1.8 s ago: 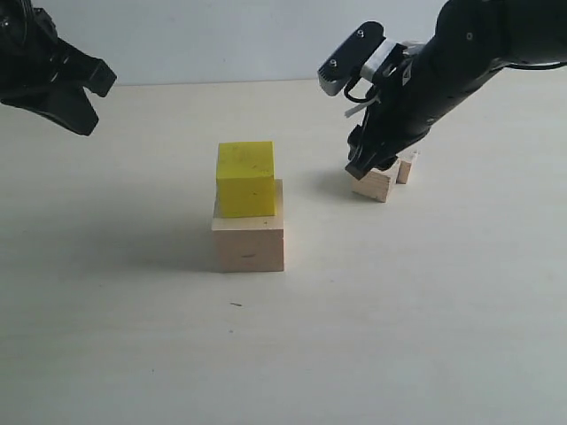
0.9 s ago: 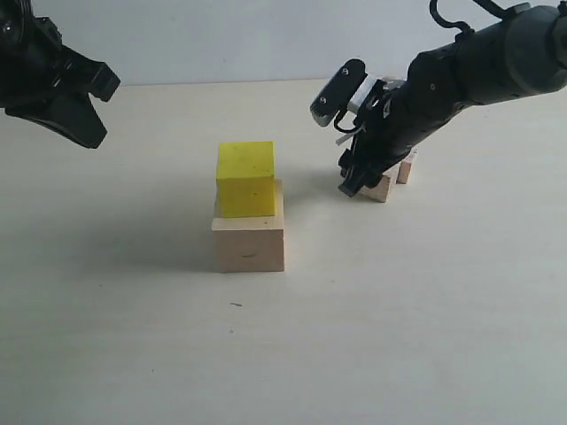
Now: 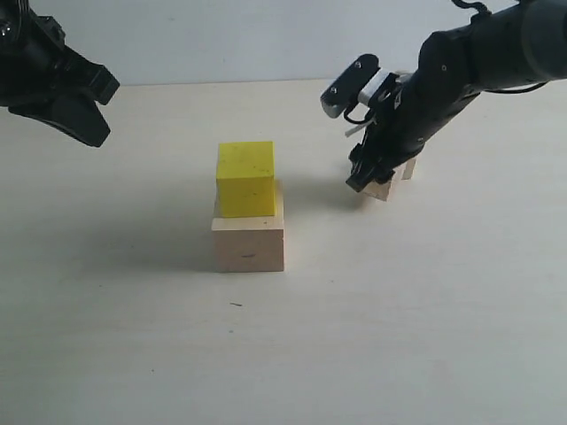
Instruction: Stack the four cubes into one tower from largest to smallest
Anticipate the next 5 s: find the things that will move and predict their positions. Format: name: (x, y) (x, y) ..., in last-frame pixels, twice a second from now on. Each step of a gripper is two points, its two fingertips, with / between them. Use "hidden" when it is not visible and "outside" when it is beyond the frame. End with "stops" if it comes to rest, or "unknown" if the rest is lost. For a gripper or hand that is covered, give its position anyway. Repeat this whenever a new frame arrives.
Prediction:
medium wooden cube: (380, 178) (363, 127) (347, 75) (315, 59) (261, 96) (249, 113) (246, 125) (245, 132) (244, 132) (243, 135) (243, 137)
robot's left gripper: (101, 139)/(101, 139) (97, 148)/(97, 148) (90, 161)/(90, 161) stops
robot's right gripper: (358, 179)/(384, 149) (359, 106)/(392, 73) outside (272, 74)/(284, 32) (231, 98)/(240, 57) (221, 109)/(232, 68) (222, 130)/(233, 92) (223, 139)/(233, 101) (222, 138)/(234, 101) (221, 139)/(234, 100) (227, 74)/(249, 32)

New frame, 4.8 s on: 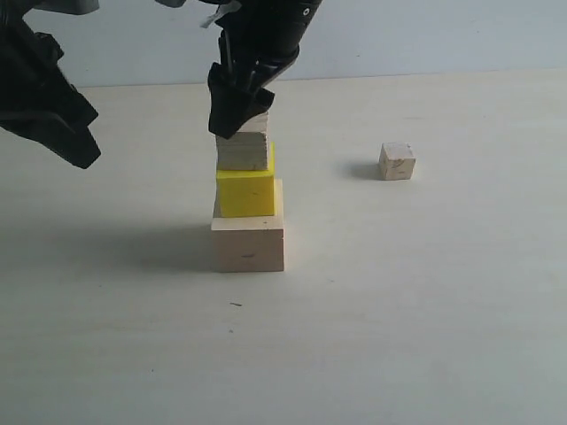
small wooden cube: (397, 161) (397, 161) (397, 161) (397, 161) (396, 161) (393, 161) (392, 160) (390, 160) (376, 132) (348, 75) (331, 50)
robot's right gripper: (217, 130)/(236, 87) outside (387, 60)/(387, 60) (372, 122)/(409, 113) (383, 143)/(425, 134) (370, 162)/(410, 155) (377, 157)/(415, 149) (374, 169)/(404, 163) (353, 133)/(382, 128) (335, 68)/(362, 58) (316, 71)/(331, 42)

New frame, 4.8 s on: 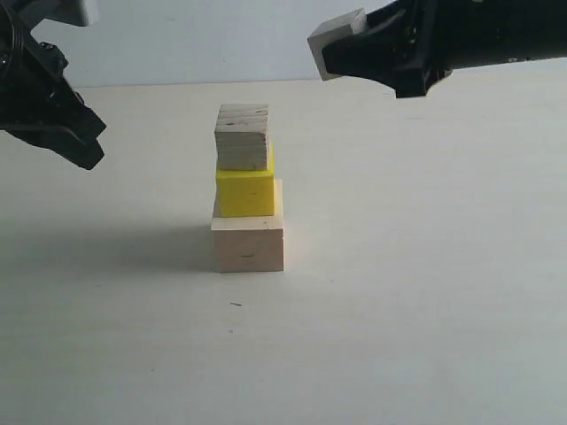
small wooden cube: (339, 44) (318, 58) (296, 72) (262, 78) (248, 78) (238, 80) (226, 89) (225, 85) (229, 92) (234, 99) (239, 104)
robot's left gripper: (94, 161)/(94, 162) (104, 160)/(104, 160) (105, 159)/(106, 159) (107, 155)/(107, 156) (109, 150)/(109, 150) stops
robot's right gripper: (322, 61)/(341, 39) (295, 63)/(307, 38) (285, 86)/(292, 63) (247, 100)/(253, 74) (240, 67)/(248, 42) (221, 97)/(228, 72) (218, 113)/(224, 87) (214, 98)/(221, 73) (221, 112)/(227, 86) (222, 117)/(228, 91) (225, 127)/(231, 94)

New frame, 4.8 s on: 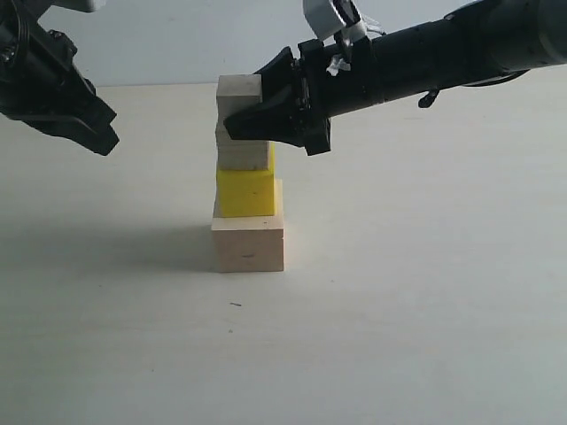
robot's left gripper: (110, 147)/(110, 147) (110, 147)/(110, 147) (110, 147)/(110, 147) (112, 141)/(112, 141) (107, 38)/(108, 38) outside outside stops
robot's right gripper: (225, 130)/(231, 98) (221, 114)/(232, 70) outside outside outside outside stops

